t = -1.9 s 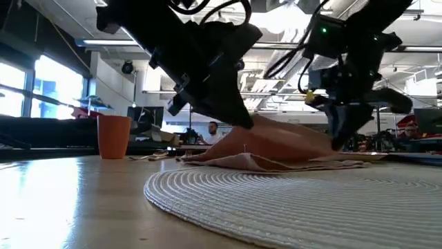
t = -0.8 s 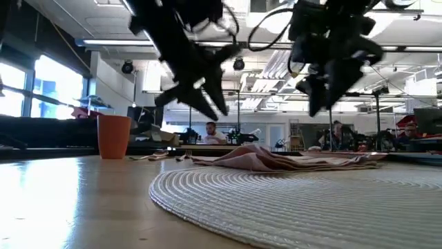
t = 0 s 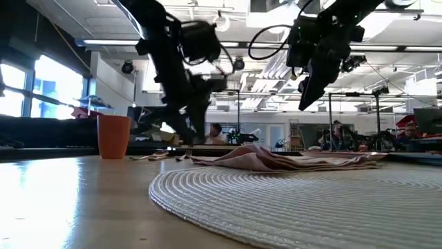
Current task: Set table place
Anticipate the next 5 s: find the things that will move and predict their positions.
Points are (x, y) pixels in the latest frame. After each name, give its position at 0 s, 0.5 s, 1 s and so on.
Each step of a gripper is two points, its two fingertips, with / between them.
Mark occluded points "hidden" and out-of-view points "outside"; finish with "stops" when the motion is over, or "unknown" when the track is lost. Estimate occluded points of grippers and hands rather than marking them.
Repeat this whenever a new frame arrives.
pink cloth napkin: (280, 161) (280, 161) (283, 159) (273, 150) (273, 150) (273, 151) (280, 148) (287, 146) (292, 150) (296, 157) (297, 158)
left gripper: (193, 146)/(204, 144) (192, 163)/(202, 159) (218, 145)/(222, 143) (245, 116)/(249, 113) (245, 116)/(249, 113) (237, 124)/(241, 121) (243, 123)/(248, 119) (250, 121)/(255, 118) (245, 127)/(251, 121) (233, 136)/(241, 127) (240, 126)/(249, 113)
right gripper: (299, 109)/(302, 111) (298, 107)/(300, 109) (283, 117)/(288, 119) (283, 143)/(293, 144) (271, 136)/(280, 142) (290, 149)/(294, 151) (315, 148)/(319, 150) (340, 148)/(345, 149) (338, 142)/(344, 141) (319, 133)/(326, 128) (323, 151)/(333, 150)

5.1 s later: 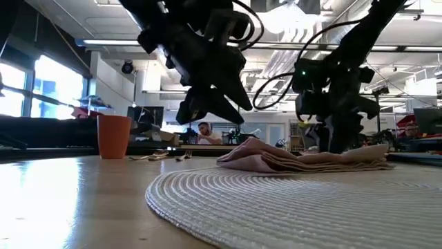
pink cloth napkin: (297, 158) (267, 129) (237, 99) (148, 77) (167, 88) (172, 84) (174, 77) (172, 77) (174, 70) (171, 102) (139, 141)
left gripper: (242, 123)/(251, 109) outside outside outside outside outside (144, 93)/(158, 79) (139, 113)/(150, 104) (128, 100)/(134, 96) (125, 98)/(129, 94) (83, 147)/(88, 142)
right gripper: (325, 156)/(336, 156) (278, 95)/(287, 96) (232, 33)/(238, 36) (157, 13)/(162, 16) (167, 34)/(171, 36) (172, 29)/(177, 31) (178, 17)/(182, 19) (177, 13)/(181, 15) (188, 14)/(193, 14) (192, 79)/(196, 81) (151, 116)/(158, 118)

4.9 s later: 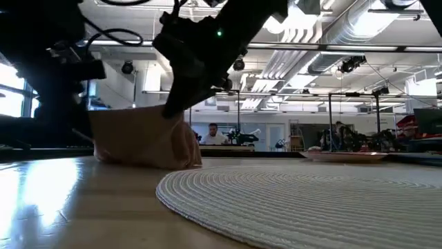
pink cloth napkin: (145, 138) (117, 152) (95, 161) (86, 162) (77, 164) (60, 166) (45, 170) (43, 168) (38, 165) stops
round white woven placemat: (329, 199) (329, 199) (329, 199) (329, 199) (329, 199) (329, 199) (326, 198) (312, 193) (293, 179) (273, 181) (260, 183)
left gripper: (90, 147)/(95, 143) (54, 145)/(61, 139) (20, 144)/(28, 139) (0, 143)/(15, 140) (5, 155)/(9, 153) (24, 153)/(40, 151) (21, 153)/(35, 152) (6, 145)/(10, 145) (0, 146)/(0, 145) (0, 151)/(6, 151) (23, 122)/(29, 119)
right gripper: (162, 116)/(167, 118) (107, 116)/(121, 119) (96, 113)/(110, 124) (136, 120)/(148, 133) (140, 142)/(152, 151) (172, 105)/(179, 109) (236, 81)/(242, 83) (250, 147)/(260, 149) (240, 169)/(248, 171) (223, 170)/(231, 172) (188, 140)/(193, 141)

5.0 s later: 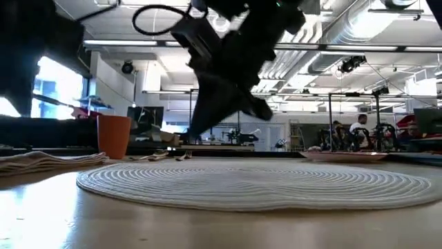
red and white plate: (343, 156) (343, 156) (343, 156) (343, 156) (343, 156) (316, 157) (314, 157) (314, 157) (311, 157) (301, 154) (289, 129)
left gripper: (24, 120)/(30, 118) (48, 98)/(54, 96) (92, 78)/(100, 73) (175, 61)/(180, 57) (210, 70)/(214, 67) (221, 88)/(225, 85) (248, 106)/(252, 103) (256, 133)/(260, 130) (260, 151)/(264, 149) (243, 130)/(248, 128) (198, 74)/(201, 72)
right gripper: (187, 138)/(192, 140) (251, 72)/(256, 74) (313, 120)/(318, 122) (327, 148)/(334, 149) (331, 152)/(338, 153) (278, 133)/(285, 136) (318, 130)/(323, 132) (327, 147)/(331, 146) (327, 152)/(336, 154) (319, 149)/(329, 155) (311, 122)/(318, 130)

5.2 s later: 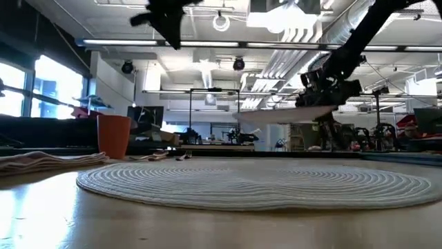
round white woven placemat: (260, 183) (260, 183) (260, 183) (261, 182) (264, 181) (264, 181) (258, 184) (236, 190) stops
red and white plate: (285, 115) (252, 96) (231, 137) (234, 154) (237, 158) (238, 160) (233, 161) (218, 162) stops
left gripper: (176, 50)/(180, 48) (144, 24)/(148, 22) (136, 15)/(141, 13) (136, 11)/(140, 9) (137, 10)/(142, 8) (139, 9)/(144, 7) (139, 9)/(144, 7) (144, 9)/(149, 7) (163, 21)/(167, 19) (170, 73)/(176, 71) (177, 124)/(185, 124)
right gripper: (308, 107)/(314, 115) (282, 86)/(287, 94) (258, 124)/(266, 132) (257, 142)/(268, 150) (260, 138)/(271, 150) (261, 138)/(271, 151) (257, 148)/(268, 156) (251, 134)/(260, 145) (264, 85)/(272, 93) (285, 70)/(292, 76) (305, 56)/(311, 60)

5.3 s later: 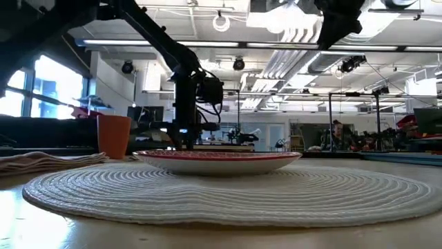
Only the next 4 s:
metal fork: hidden (189, 129) (138, 115) (81, 124) (43, 154) (41, 154) stops
left gripper: (181, 155)/(190, 155) (186, 135)/(191, 135) (135, 113)/(139, 113) (70, 123)/(75, 123) (21, 154)/(28, 154) (17, 154)/(28, 154) (0, 151)/(29, 151) (143, 87)/(157, 80) (171, 103)/(179, 100)
right gripper: (318, 47)/(323, 50) (316, 46)/(322, 49) (307, 41)/(312, 45) (298, 40)/(303, 45) (292, 43)/(297, 48) (292, 43)/(297, 48) (292, 43)/(297, 48) (294, 44)/(298, 49) (299, 45)/(304, 51)

